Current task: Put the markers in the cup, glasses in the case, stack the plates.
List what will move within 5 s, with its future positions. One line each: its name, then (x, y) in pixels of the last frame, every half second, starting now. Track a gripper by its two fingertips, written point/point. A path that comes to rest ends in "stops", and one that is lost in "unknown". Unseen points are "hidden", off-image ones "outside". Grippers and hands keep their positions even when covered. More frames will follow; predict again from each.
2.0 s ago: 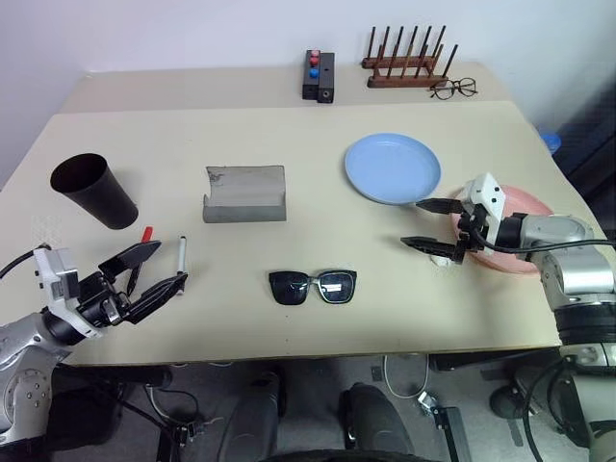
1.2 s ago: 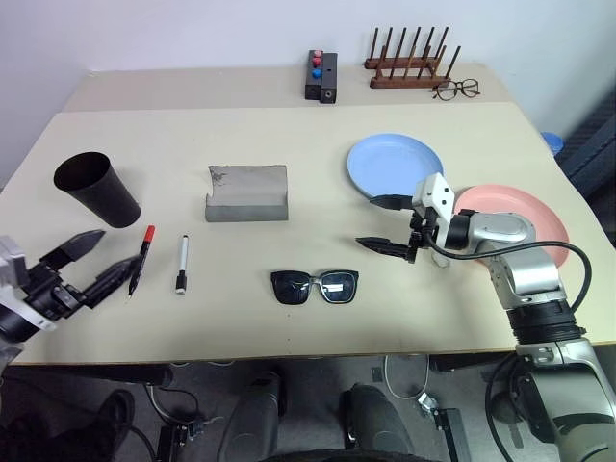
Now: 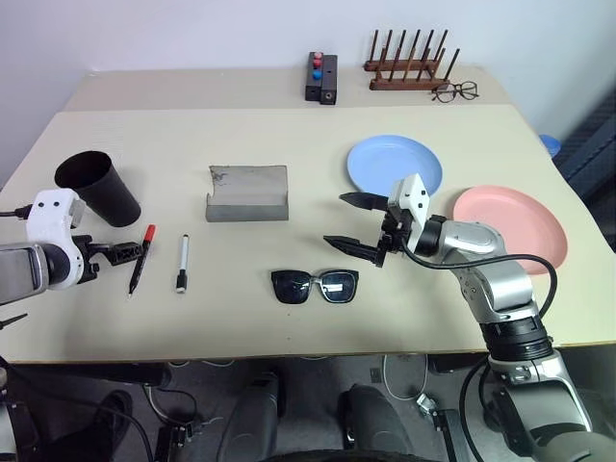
red-capped black marker: (140, 261) (140, 261) (134, 261) (132, 232) (98, 90) (58, 103) (41, 119) (63, 140) (88, 163) (109, 182) (109, 182)
left gripper: (142, 249)/(129, 256) (159, 248)/(135, 256) (139, 259)/(133, 262) (136, 232)/(130, 236) (100, 94)/(107, 99) (62, 108)/(69, 111) (45, 125)/(53, 125) (61, 142)/(73, 142) (65, 143)/(95, 146) (105, 153)/(149, 162) (167, 200)/(169, 207)
right gripper: (339, 196)/(322, 237) (341, 198)/(324, 239) (345, 198)/(328, 239) (345, 199)/(328, 240) (341, 198)/(324, 239) (337, 180)/(320, 222) (337, 171)/(319, 214) (340, 177)/(323, 221) (341, 179)/(324, 223) (345, 183)/(328, 226) (349, 190)/(333, 232)

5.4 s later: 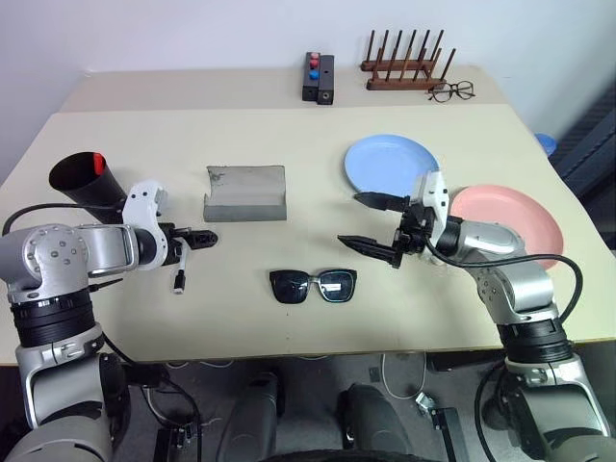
white marker with black cap: (182, 266) (184, 265) (179, 227) (142, 174) (99, 162) (56, 151) (57, 157) hidden hidden hidden hidden
left gripper: (218, 238)/(185, 243) (198, 244)/(186, 247) (186, 209)/(180, 212) (144, 157)/(141, 160) (94, 145)/(95, 146) (43, 132)/(50, 132) (44, 141)/(53, 140) (53, 122)/(94, 127) (143, 137)/(179, 149) (219, 187)/(235, 198) (258, 226)/(263, 234)
right gripper: (352, 196)/(337, 237) (353, 196)/(337, 236) (354, 195)/(337, 236) (352, 190)/(336, 231) (346, 177)/(332, 220) (341, 163)/(327, 209) (341, 163)/(326, 208) (341, 166)/(326, 211) (351, 173)/(334, 216) (366, 181)/(348, 222) (374, 187)/(354, 227)

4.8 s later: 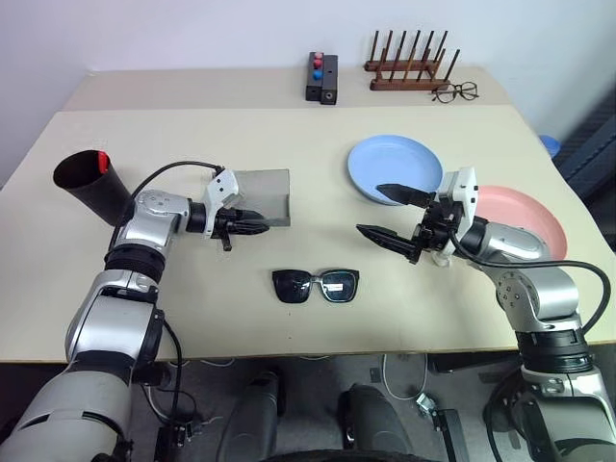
gray glasses case: (249, 198) (230, 230) (215, 282) (218, 283) stops
black sunglasses: (314, 286) (314, 286) (314, 286) (314, 286) (314, 286) (314, 286) (314, 288) (317, 290) (294, 287) (253, 281) (213, 276)
left gripper: (265, 218)/(269, 228) (238, 256)/(243, 265) (217, 307)/(220, 318) (229, 303)/(233, 319) (260, 276)/(264, 303) (310, 246)/(312, 284) (329, 267)/(329, 296) (326, 278)/(328, 293) (302, 276)/(306, 289) (262, 271)/(267, 284) (222, 267)/(227, 279)
right gripper: (375, 187)/(356, 226) (371, 188)/(352, 228) (366, 189)/(348, 229) (366, 189)/(348, 229) (372, 198)/(357, 240) (392, 213)/(379, 257) (409, 212)/(392, 255) (407, 209)/(389, 251) (403, 206)/(385, 248) (400, 203)/(382, 246) (397, 200)/(378, 243)

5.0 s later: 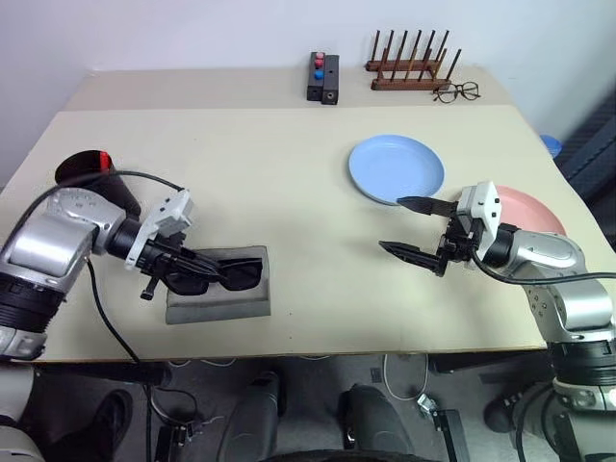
gray glasses case: (219, 284) (221, 287) (224, 294) (226, 295) (226, 295) (226, 295) (226, 299) (225, 312) (223, 325) stops
black sunglasses: (213, 276) (218, 288) (223, 298) (226, 300) (226, 300) (226, 300) (225, 301) hidden hidden hidden hidden
left gripper: (222, 267)/(227, 279) (227, 280)/(232, 292) (233, 293)/(233, 311) (239, 291)/(233, 326) (234, 281)/(228, 306) (229, 260)/(229, 272) (227, 255)/(230, 260) (228, 279)/(232, 284) (230, 302)/(234, 308) (235, 270)/(239, 282) (242, 232)/(245, 251)
right gripper: (397, 200)/(378, 243) (394, 201)/(377, 243) (391, 203)/(375, 244) (390, 204)/(374, 246) (389, 205)/(372, 246) (387, 204)/(370, 246) (384, 204)/(368, 247) (385, 206)/(368, 248) (385, 208)/(369, 249) (388, 206)/(372, 247) (392, 203)/(375, 244)

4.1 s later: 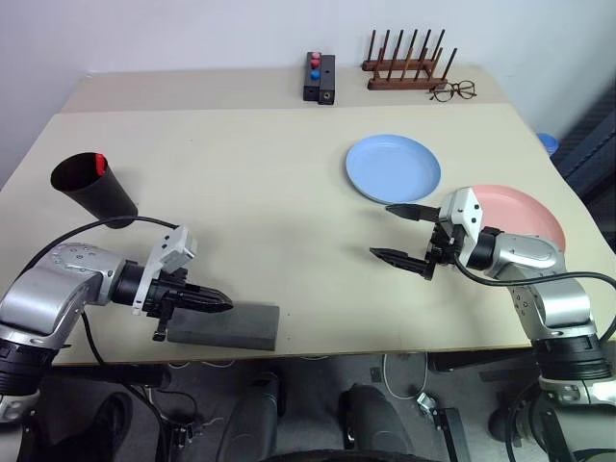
pink plate: (508, 229) (508, 229) (508, 229) (508, 229) (508, 229) (514, 218) (499, 184) (447, 176) (396, 168) stops
left gripper: (229, 301)/(234, 307) (236, 263)/(240, 276) (244, 224)/(246, 245) (252, 192)/(256, 221) (267, 195)/(274, 234) (274, 208)/(280, 253) (270, 202)/(281, 246) (260, 195)/(275, 236) (250, 189)/(269, 227) (262, 201)/(276, 243) (271, 209)/(283, 254)
right gripper: (385, 208)/(369, 249) (389, 205)/(372, 246) (393, 202)/(376, 243) (413, 199)/(393, 237) (477, 215)/(449, 243) (499, 234)/(480, 253) (478, 198)/(469, 206) (439, 181)/(424, 199) (400, 165)/(378, 192) (429, 203)/(413, 219) (438, 245)/(432, 251)

